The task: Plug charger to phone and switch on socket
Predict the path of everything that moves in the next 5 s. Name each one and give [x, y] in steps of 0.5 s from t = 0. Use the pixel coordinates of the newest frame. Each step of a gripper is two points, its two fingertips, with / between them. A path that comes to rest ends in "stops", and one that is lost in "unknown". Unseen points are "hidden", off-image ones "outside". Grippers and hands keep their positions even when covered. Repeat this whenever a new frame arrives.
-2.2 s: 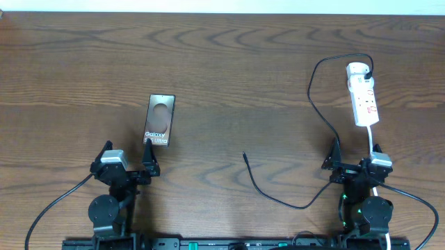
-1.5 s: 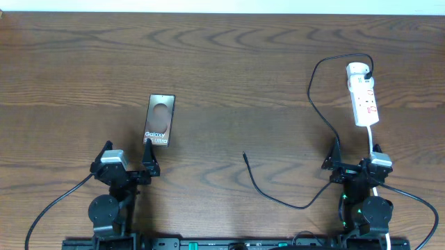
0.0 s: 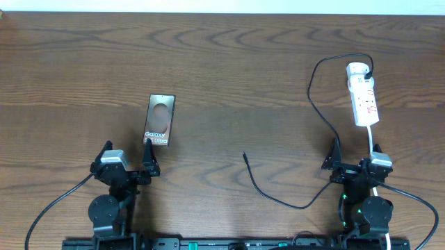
robot's left gripper: [113, 143]/[150, 143] [113, 143]/[150, 143] [113, 143]/[150, 143] [113, 143]/[150, 143] [126, 141]/[163, 147] [118, 126]/[158, 133] [116, 100]/[154, 98] [120, 100]/[156, 96] [123, 104]/[157, 100] [141, 115]/[175, 116] [142, 111]/[175, 112]

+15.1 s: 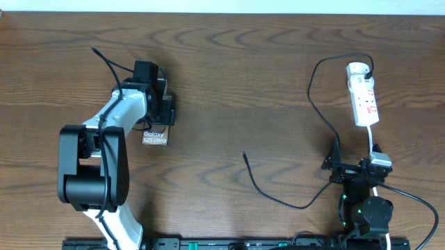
Galaxy S25 Ultra phone: [157, 120] [157, 120] [157, 120] [157, 119] [155, 107] [159, 88] [169, 71] [171, 66] [170, 64] [161, 70] [145, 100]
robot's left gripper: [149, 117]/[172, 119] [149, 117]/[172, 119] [149, 117]/[172, 119] [150, 117]/[172, 119] [148, 108]/[171, 111] [142, 79]/[169, 75] [168, 78]/[175, 54] [175, 73]/[163, 40] [178, 77]/[164, 42] [169, 79]/[159, 48] [138, 114]/[149, 91]

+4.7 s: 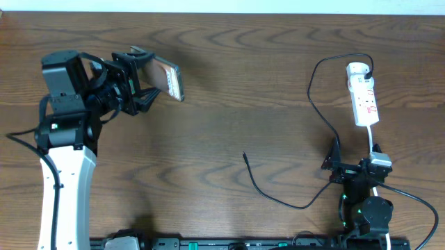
Galaxy S25 Ultra phone: [158, 72] [137, 118] [142, 121] [156, 117] [159, 117] [160, 117] [161, 119] [163, 121] [166, 123] stops
robot's left gripper: [158, 85]/[155, 56] [127, 122]/[144, 102] [128, 119]/[153, 109] [146, 115]/[172, 112] [149, 114]/[175, 113] [150, 114]/[175, 113] [151, 115]/[176, 108] [159, 124]/[169, 100] [165, 132]/[162, 106] [166, 139]/[160, 113] [167, 140]/[160, 114]
robot's right gripper: [336, 138]/[373, 145] [336, 138]/[373, 145] [336, 138]/[373, 145] [332, 136]/[371, 138] [342, 117]/[390, 114] [316, 85]/[354, 74] [280, 53]/[293, 58] [233, 80]/[238, 88] [213, 93]/[221, 98] [193, 107]/[200, 109] [180, 118]/[188, 118]

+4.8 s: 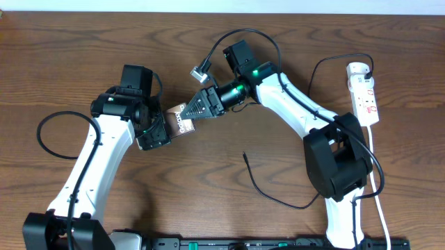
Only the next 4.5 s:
Galaxy S25 Ultra phone: [167, 124] [172, 125] [174, 126] [176, 126] [177, 126] [177, 126] [177, 126] [177, 126] [177, 131] [177, 131]
robot's left gripper: [166, 140]/[160, 114] [171, 140]/[163, 115] [175, 140]/[167, 116] [178, 141]/[171, 116] [178, 141]/[171, 116] [178, 141]/[171, 116] [179, 141]/[171, 116] [178, 141]/[171, 116] [172, 123]/[172, 122] [175, 131]/[171, 119]
robot's right gripper: [182, 116]/[189, 117] [175, 123]/[184, 121] [174, 124]/[182, 122] [170, 128]/[179, 126] [172, 127]/[178, 126] [173, 127]/[178, 125] [175, 126]/[178, 125] [176, 126]/[178, 125] stops

